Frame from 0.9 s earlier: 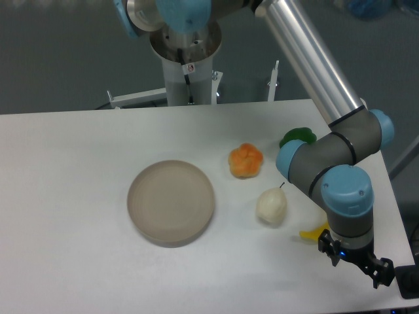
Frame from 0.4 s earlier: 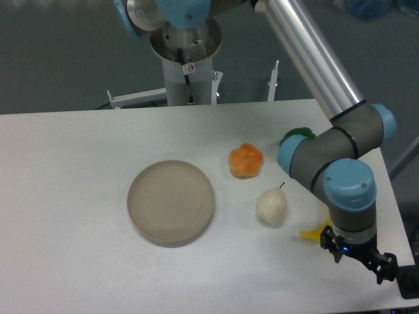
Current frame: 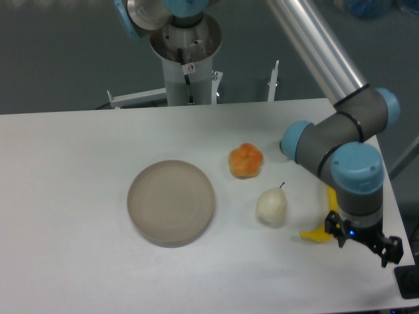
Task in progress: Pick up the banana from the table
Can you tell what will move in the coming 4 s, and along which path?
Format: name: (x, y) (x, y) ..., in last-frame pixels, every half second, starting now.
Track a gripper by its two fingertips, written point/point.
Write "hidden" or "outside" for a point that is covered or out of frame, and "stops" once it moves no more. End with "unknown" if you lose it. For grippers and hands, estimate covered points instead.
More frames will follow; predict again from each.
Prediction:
yellow banana: (330, 217) (330, 217) (330, 217) (330, 217) (330, 217) (330, 217) (333, 220) (337, 225) (338, 229)
gripper: (385, 268)/(345, 249) (382, 213)/(344, 197) (373, 200)/(337, 187) (365, 202)/(331, 191) (360, 206)/(326, 195) (353, 208)/(325, 200) (344, 207)/(333, 204) (357, 216)/(345, 213) (358, 217)/(346, 213)

